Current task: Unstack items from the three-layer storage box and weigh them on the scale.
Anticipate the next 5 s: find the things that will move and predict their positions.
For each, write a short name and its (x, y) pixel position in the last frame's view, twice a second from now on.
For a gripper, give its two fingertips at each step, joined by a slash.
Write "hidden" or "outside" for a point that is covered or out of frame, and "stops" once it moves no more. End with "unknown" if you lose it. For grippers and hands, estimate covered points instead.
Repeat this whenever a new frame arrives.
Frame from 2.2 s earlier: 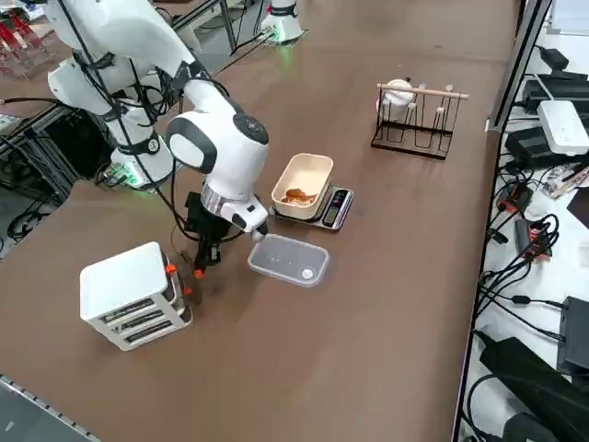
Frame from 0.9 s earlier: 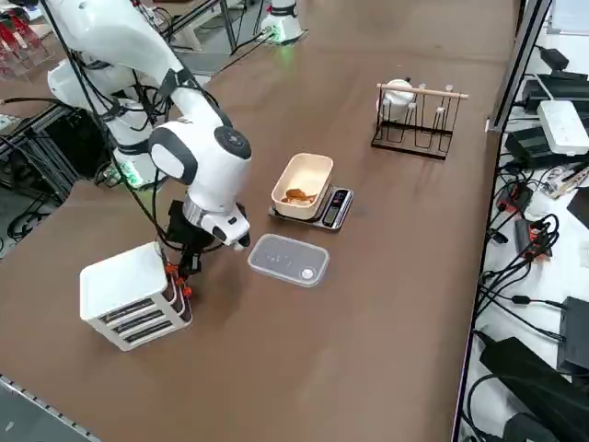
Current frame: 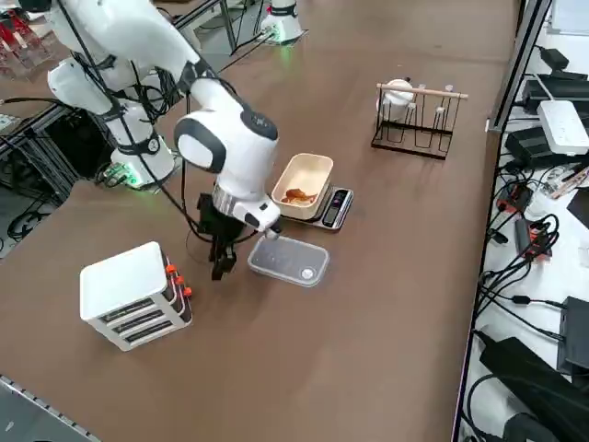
dark bottom drawer with orange knob: (158, 305) (158, 305) (158, 305) (158, 305) (158, 305) (158, 305) (158, 305) (158, 305) (164, 303) (170, 300) (180, 296)
gripper: (215, 278)/(213, 263) (202, 294)/(200, 279) (192, 298)/(191, 282) (189, 299)/(187, 284) (189, 301)/(187, 286) (189, 302)/(187, 287) (189, 299)/(188, 292) (189, 298)/(188, 294) (189, 298)/(188, 294) (194, 296)/(194, 292) (222, 283)/(221, 280)

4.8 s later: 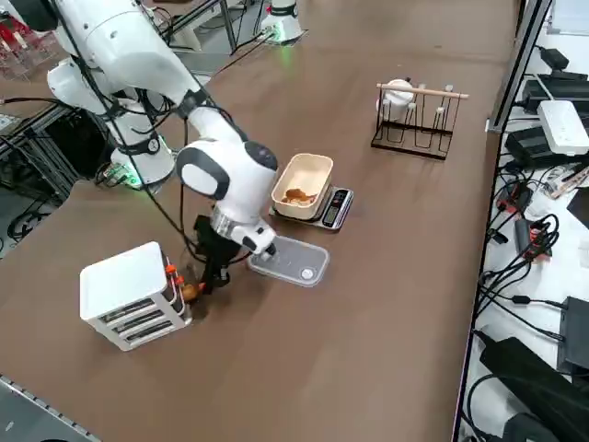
dark bottom drawer with orange knob: (173, 299) (188, 293) (202, 287) stops
golden-brown fried chicken piece: (184, 294) (197, 288) (210, 283) (214, 282) (214, 282) (214, 282) (214, 282) (214, 282) (214, 282) (224, 256) (239, 222)
gripper: (207, 290)/(206, 287) (229, 281)/(228, 277) (239, 276)/(238, 273) (246, 277)/(243, 266) (249, 270)/(242, 242) (218, 280)/(215, 252) (209, 292)/(208, 264) (218, 294)/(216, 268) (214, 298)/(212, 275) (212, 286)/(211, 272) (226, 243)/(225, 229)

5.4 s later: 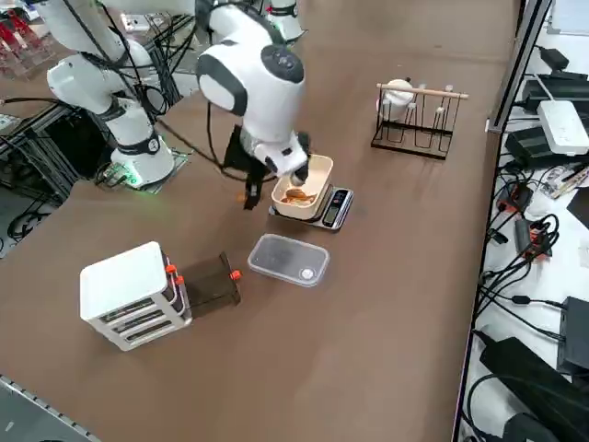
dark bottom drawer with orange knob: (206, 285) (206, 285) (206, 285) (206, 285) (206, 285) (206, 285) (206, 285) (203, 287) (193, 291) (178, 297) (164, 302)
golden-brown fried chicken piece: (249, 196) (279, 186) (295, 184) (296, 189) (296, 193) stops
gripper: (250, 206)/(252, 192) (285, 184)/(290, 172) (287, 192)/(301, 166) (272, 207)/(280, 188) (255, 227)/(255, 226) (255, 251)/(255, 251) (243, 264)/(243, 264) (234, 267)/(234, 266) (218, 276)/(218, 275) (197, 282)/(196, 281) (189, 285)/(189, 285)

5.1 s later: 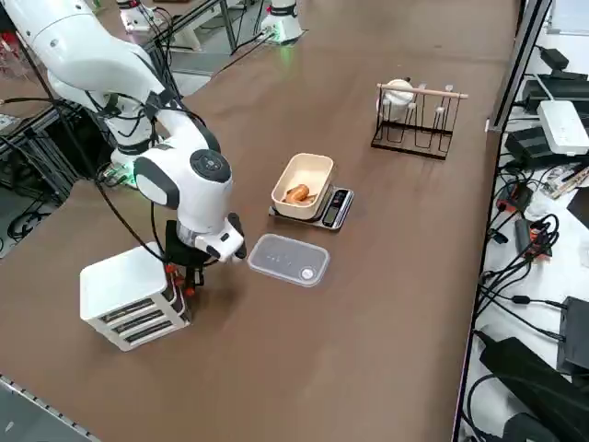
gripper: (189, 286)/(189, 285) (189, 287)/(189, 287) (187, 287)/(187, 286) (187, 287)/(187, 286) (217, 266)/(217, 265) (250, 224)/(250, 222) (267, 192)/(277, 179) (246, 173)/(275, 144) (262, 135)/(289, 110) (288, 103)/(311, 80) (276, 74)/(296, 51)

